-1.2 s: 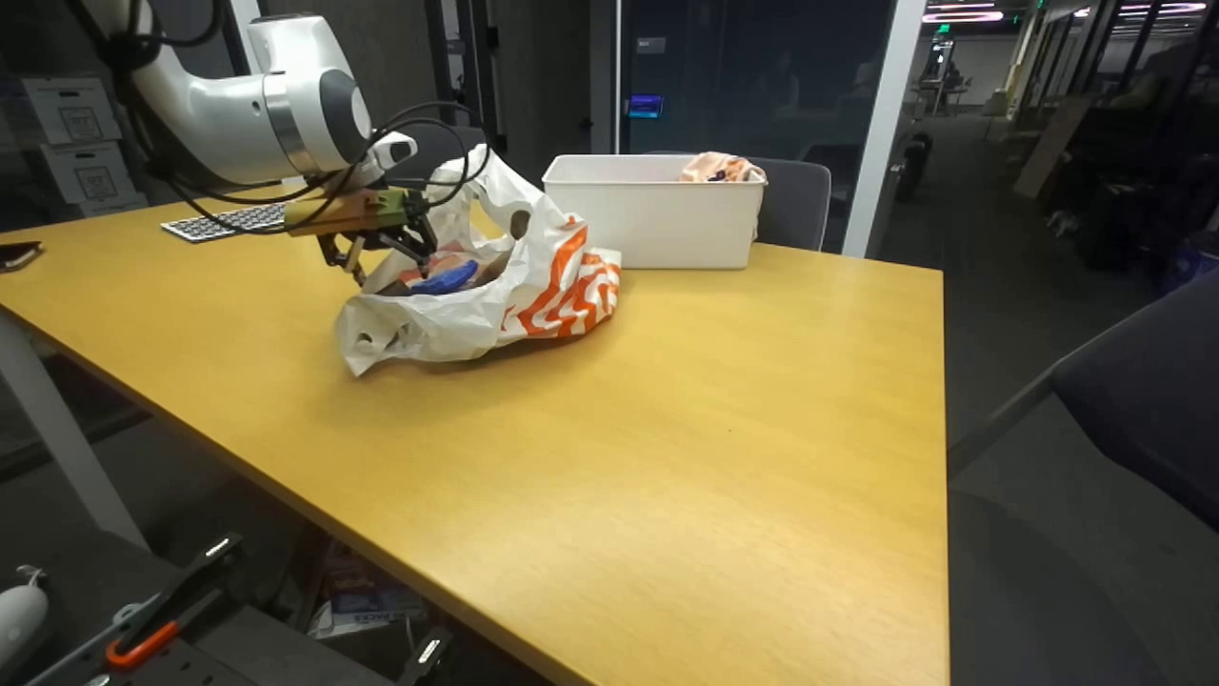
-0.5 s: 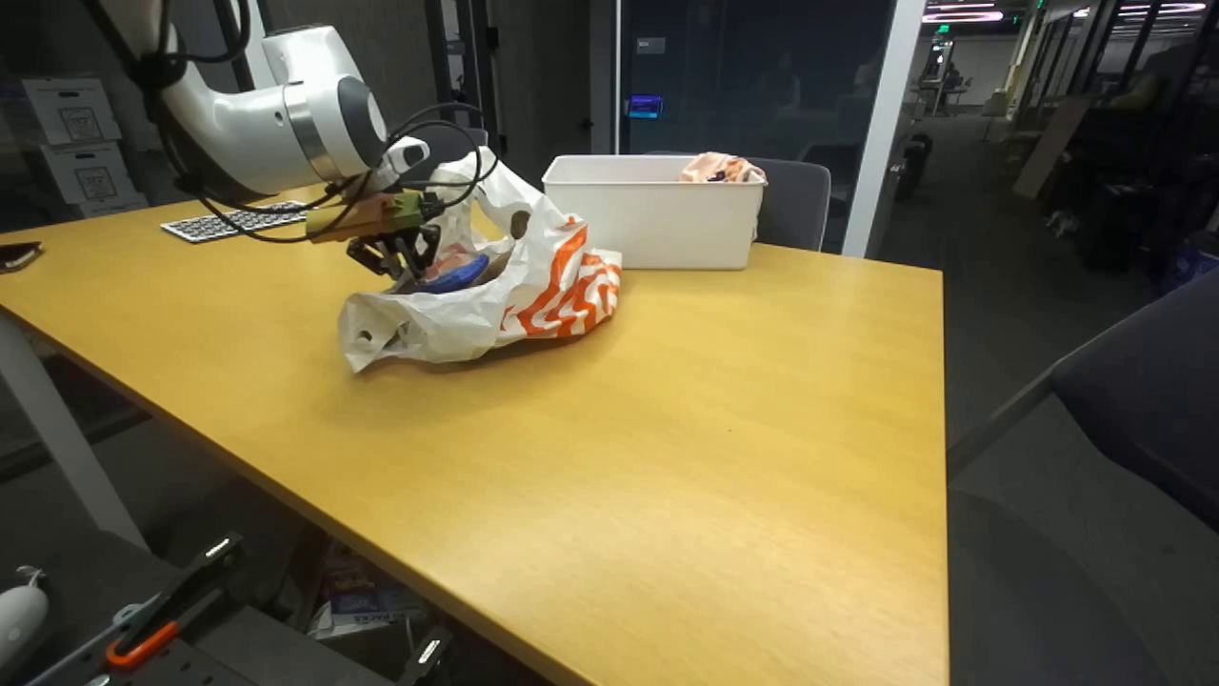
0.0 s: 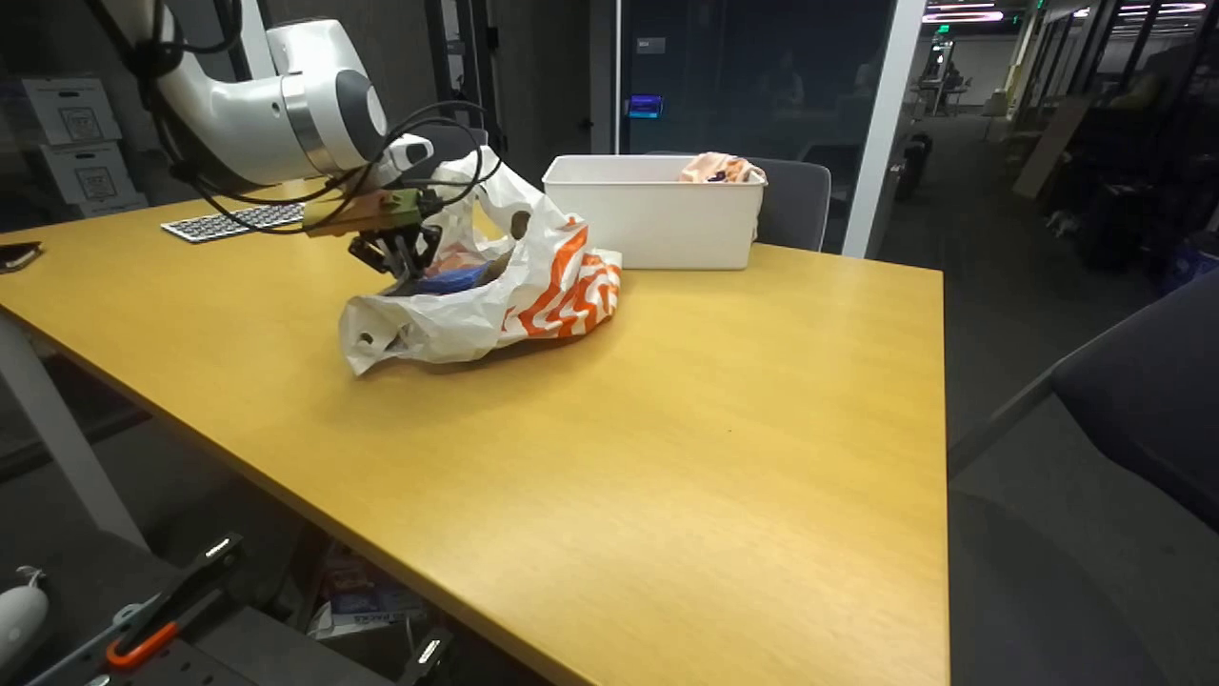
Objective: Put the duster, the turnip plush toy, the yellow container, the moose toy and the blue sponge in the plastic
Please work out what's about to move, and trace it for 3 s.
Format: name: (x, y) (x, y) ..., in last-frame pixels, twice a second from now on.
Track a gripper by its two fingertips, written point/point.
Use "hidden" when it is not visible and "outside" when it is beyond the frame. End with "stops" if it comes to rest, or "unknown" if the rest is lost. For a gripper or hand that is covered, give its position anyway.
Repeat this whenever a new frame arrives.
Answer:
gripper: (422, 287)/(414, 289) (434, 234)/(426, 236) (436, 170)/(427, 172) (420, 190)/(394, 197) (450, 197)/(385, 208) (509, 203)/(432, 208) (523, 203)/(442, 203)

